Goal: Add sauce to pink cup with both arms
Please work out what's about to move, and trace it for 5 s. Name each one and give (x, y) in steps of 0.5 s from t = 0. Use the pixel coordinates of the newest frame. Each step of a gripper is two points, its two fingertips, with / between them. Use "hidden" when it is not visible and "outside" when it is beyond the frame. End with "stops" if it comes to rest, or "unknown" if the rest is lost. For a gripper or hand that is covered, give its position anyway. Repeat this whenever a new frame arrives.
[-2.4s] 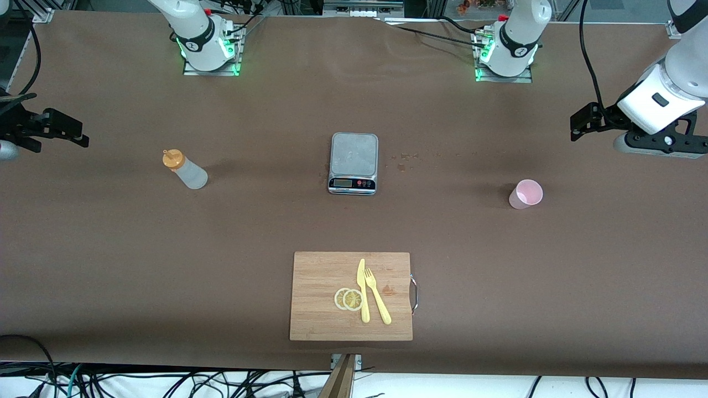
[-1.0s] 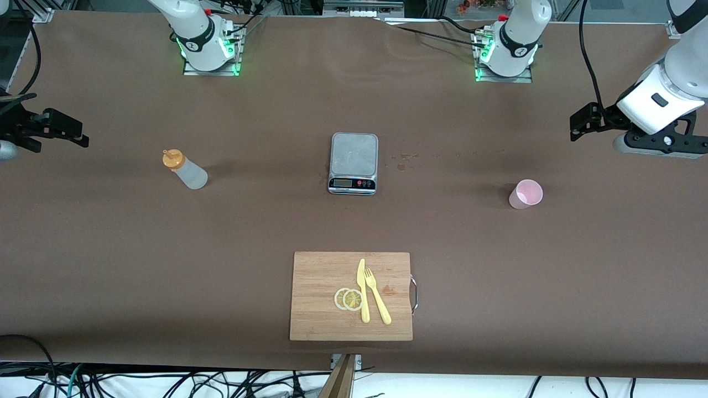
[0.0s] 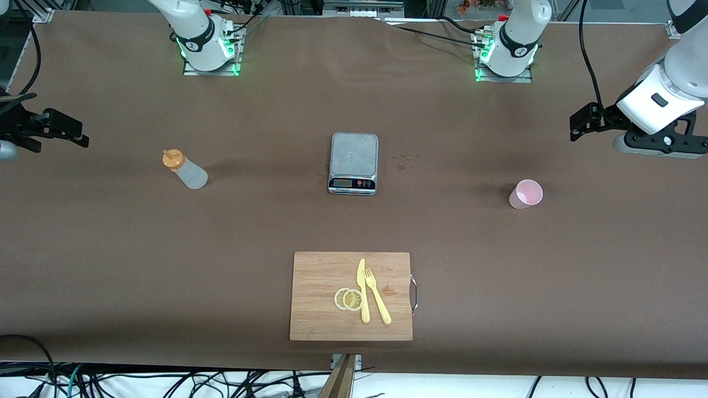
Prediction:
robot's left gripper: (574, 137)/(618, 141) (574, 137)/(618, 141) (574, 137)/(618, 141) (574, 137)/(618, 141) (574, 137)/(618, 141) (574, 137)/(618, 141) (574, 137)/(618, 141) (574, 137)/(618, 141) (573, 137)/(618, 141) (569, 163)/(608, 166) (551, 188)/(585, 192)

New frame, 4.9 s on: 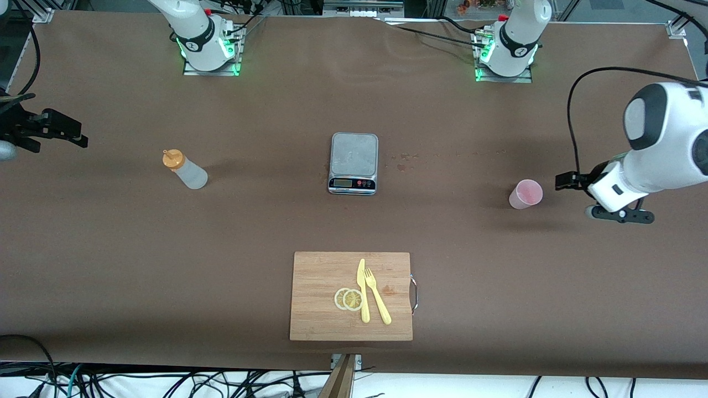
pink cup: (525, 195) (525, 195) (523, 193) (516, 190) (465, 173) (378, 154) (356, 154) stops
robot's left gripper: (558, 186)/(593, 190) (535, 190)/(565, 195) (530, 192)/(545, 194) (538, 194)/(539, 194) (485, 178)/(486, 178) (390, 151)/(391, 151) (368, 153)/(369, 153) (361, 153)/(369, 154) (358, 143)/(388, 146) (402, 122)/(442, 119) (514, 136)/(558, 136)
robot's right gripper: (39, 148)/(84, 143) (40, 148)/(84, 143) (40, 148)/(84, 144) (41, 148)/(83, 145) (38, 150)/(81, 141) (36, 143)/(80, 130) (54, 149)/(89, 122) (76, 160)/(93, 125) (96, 177)/(99, 141) (130, 184)/(126, 151) (153, 187)/(148, 157)

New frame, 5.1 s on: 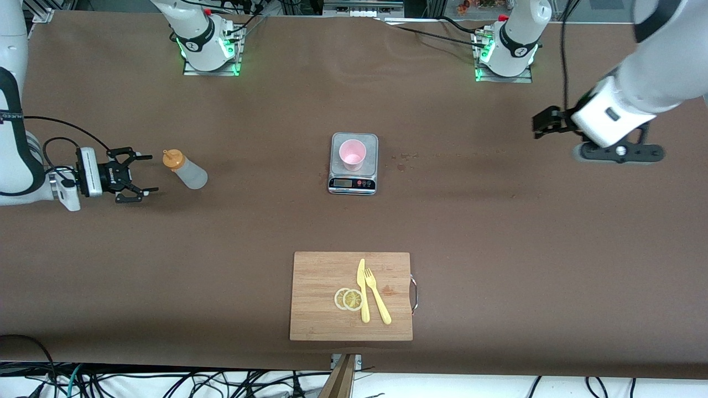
sauce bottle with orange cap: (186, 170) (186, 170) (186, 170) (186, 171) (187, 171) (187, 172) (184, 177) (187, 182) (209, 181) (242, 174) (270, 161)
robot's left gripper: (534, 134)/(578, 136) (573, 133)/(615, 131) stops
robot's right gripper: (157, 187)/(151, 158) (177, 191)/(172, 163) (186, 184)/(180, 156) (187, 182)/(182, 157) (189, 181)/(184, 157) (190, 177)/(187, 163) (186, 182)/(185, 170) (184, 188)/(184, 176) (211, 189)/(211, 177) (242, 181)/(243, 168) (268, 168)/(270, 156)

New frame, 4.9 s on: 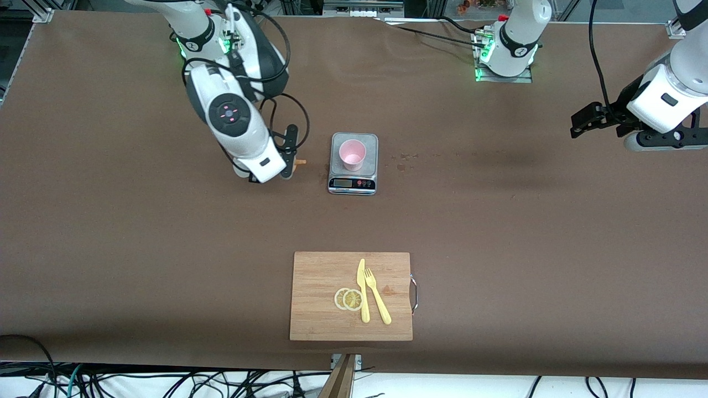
sauce bottle with orange cap: (265, 164) (283, 154) (294, 147) (300, 145) (303, 144) (306, 144) (306, 144) (306, 144) (306, 144) (299, 148) (276, 154)
robot's right gripper: (263, 171)/(265, 159) (282, 157)/(284, 145) (289, 151)/(291, 140) (292, 148)/(294, 137) (296, 148)/(297, 137) (300, 147)/(301, 136) (300, 148)/(301, 136) (300, 148)/(301, 137) (300, 148)/(301, 137) (299, 152)/(300, 141) (275, 160)/(277, 148)

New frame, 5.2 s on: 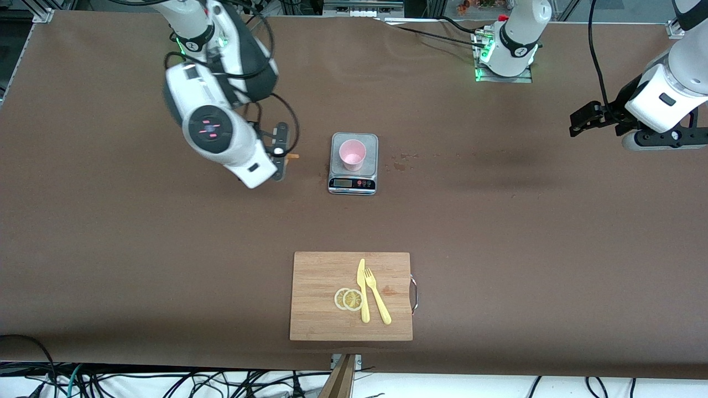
sauce bottle with orange cap: (258, 158) (198, 173) (173, 179) (175, 185) (180, 187) (184, 188) stops
robot's right gripper: (254, 163)/(255, 151) (201, 179)/(201, 166) (171, 186)/(170, 174) (174, 190)/(172, 178) (192, 196)/(189, 185) (192, 198)/(190, 187) (190, 203)/(186, 181) (176, 205)/(171, 177) (140, 206)/(134, 177) (97, 194)/(95, 158) (62, 172)/(77, 134)

